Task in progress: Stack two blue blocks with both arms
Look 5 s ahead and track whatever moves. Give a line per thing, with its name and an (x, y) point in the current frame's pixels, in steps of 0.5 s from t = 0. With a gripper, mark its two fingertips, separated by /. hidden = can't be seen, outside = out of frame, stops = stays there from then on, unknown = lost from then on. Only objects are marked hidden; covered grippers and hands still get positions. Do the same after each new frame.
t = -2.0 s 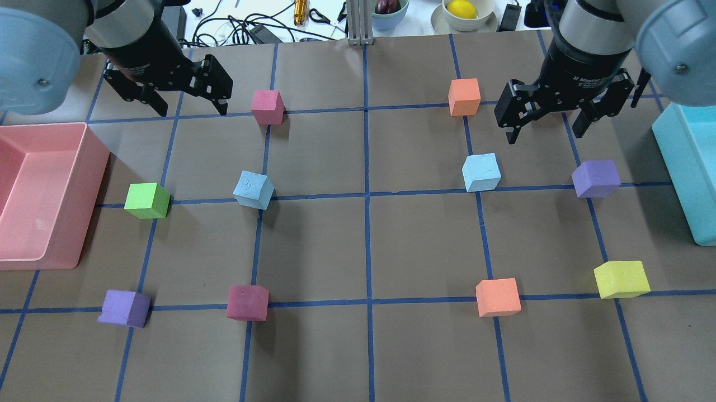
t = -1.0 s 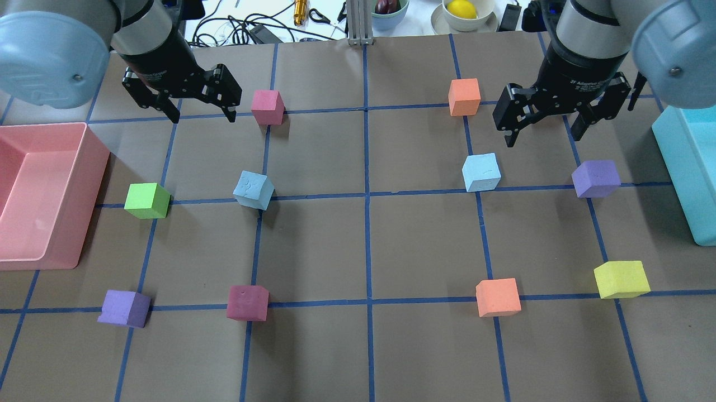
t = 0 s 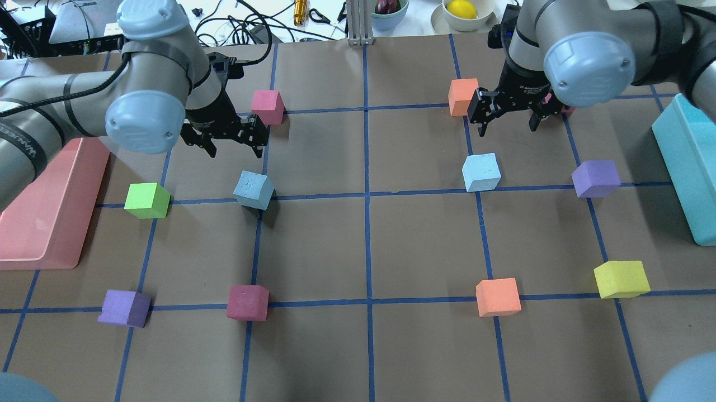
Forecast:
light blue block: (254, 190) (254, 190) (254, 190) (253, 186) (252, 177) (250, 168) (250, 152) (251, 132) (253, 118) (262, 109) (312, 93)
light blue block: (481, 172) (481, 172) (482, 172) (468, 161) (429, 135) (390, 109) (368, 101) stops
robot's left gripper: (220, 159)/(261, 159) (229, 176)/(268, 179) (239, 190)/(276, 196) (245, 192)/(274, 196) (248, 187)/(269, 190) (245, 172)/(267, 175) (242, 150)/(265, 153) (245, 134)/(267, 135) (244, 117)/(268, 117) (268, 105)/(291, 102) (318, 94)/(341, 90)
robot's right gripper: (481, 133)/(527, 128) (470, 151)/(511, 148) (467, 168)/(503, 166) (471, 161)/(494, 160) (437, 108)/(462, 109) (381, 89)/(404, 92) (359, 96)/(380, 99) (355, 104)/(383, 107) (357, 96)/(394, 100) (399, 75)/(441, 78) (470, 97)/(519, 99)

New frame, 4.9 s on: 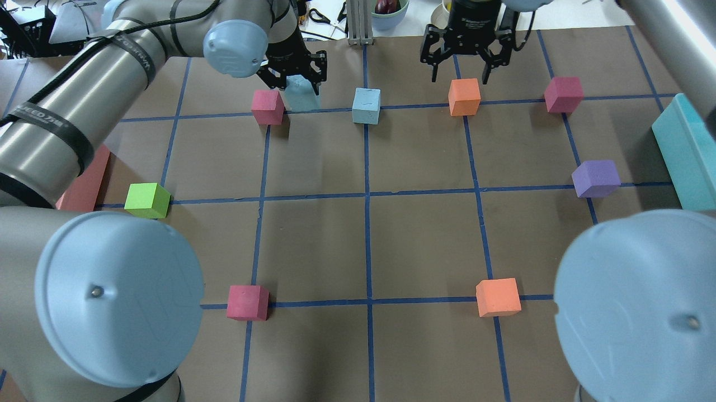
light blue block: (301, 94) (353, 91) (362, 90) stops
robot's left gripper: (307, 94)/(330, 91) (342, 93)/(365, 89) (353, 91)/(376, 87) (356, 91)/(378, 87) (355, 92)/(377, 88) (357, 95)/(379, 92) (357, 95)/(379, 92) (356, 95)/(377, 91) (354, 96)/(376, 93) (354, 99)/(376, 96) (350, 96)/(381, 91)
robot's right gripper: (456, 88)/(504, 90) (501, 126)/(557, 128) (508, 134)/(567, 138) (507, 134)/(567, 138) (496, 137)/(556, 139) stops

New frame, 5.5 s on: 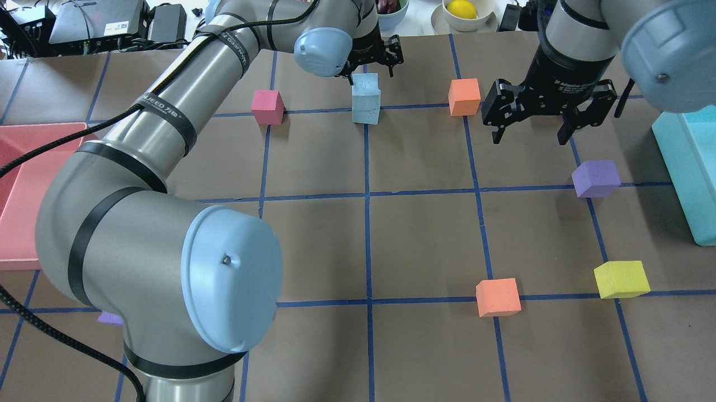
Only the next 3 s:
robot's left gripper: (352, 81)/(388, 74) (317, 66)/(356, 58) (239, 49)/(284, 46) (191, 60)/(244, 59) (188, 95)/(245, 94) (164, 114)/(221, 111) (151, 118)/(208, 114)

